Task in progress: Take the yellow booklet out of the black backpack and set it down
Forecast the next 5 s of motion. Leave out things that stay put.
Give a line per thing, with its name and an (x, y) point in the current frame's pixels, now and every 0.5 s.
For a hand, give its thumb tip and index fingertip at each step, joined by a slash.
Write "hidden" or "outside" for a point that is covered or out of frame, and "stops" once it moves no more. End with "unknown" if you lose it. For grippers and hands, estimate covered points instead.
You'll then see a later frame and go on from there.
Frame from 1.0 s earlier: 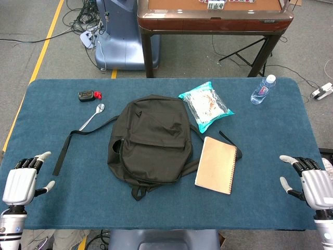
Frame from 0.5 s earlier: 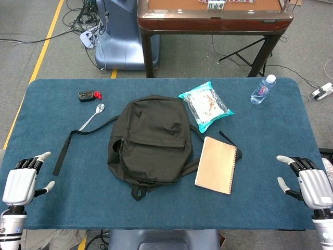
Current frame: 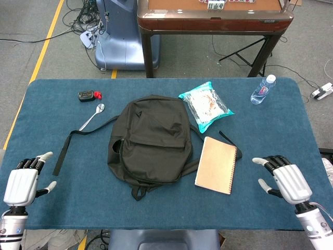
left robot hand: (56, 182)/(52, 153) (55, 183)/(51, 153) (55, 184)/(52, 154) (54, 184)/(51, 154) (53, 184)/(49, 154) (61, 181)/(60, 152) (91, 177)/(97, 152) (126, 177)/(139, 156) (139, 170)/(153, 152) (141, 163)/(155, 147) (136, 158)/(150, 141)
right robot hand: (260, 180)/(253, 159) (217, 185)/(203, 164) (191, 185)/(175, 166) (174, 184)/(157, 165) (163, 173)/(151, 160) (160, 150)/(157, 143) (167, 128)/(168, 119) (173, 117)/(175, 107) (169, 113)/(173, 103) (168, 109)/(173, 100) (169, 108)/(174, 99)

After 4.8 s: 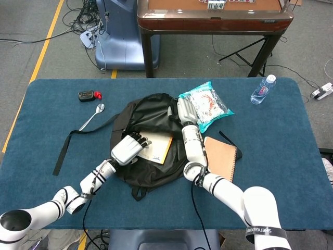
yellow and white booklet: (152, 147) (152, 147) (153, 147) (154, 146) (154, 144) (136, 142) (94, 125) (84, 117) (97, 119) (114, 134) (114, 142)
left robot hand: (137, 159)/(151, 142) (135, 157)/(148, 140) (137, 155)/(149, 140) (142, 153)/(149, 141) (144, 150)/(148, 142) (127, 146)/(129, 138) (87, 133)/(88, 125) (76, 131)/(78, 118) (94, 130)/(94, 122) (111, 146)/(113, 137) (107, 156)/(106, 131)
right robot hand: (170, 108)/(174, 99) (169, 108)/(174, 99) (170, 107)/(176, 99) (172, 107)/(177, 99) (173, 108)/(178, 100) (172, 113)/(176, 104) (161, 137)/(162, 121) (165, 164)/(157, 137) (178, 168)/(167, 138) (200, 158)/(192, 128) (221, 150)/(217, 119)

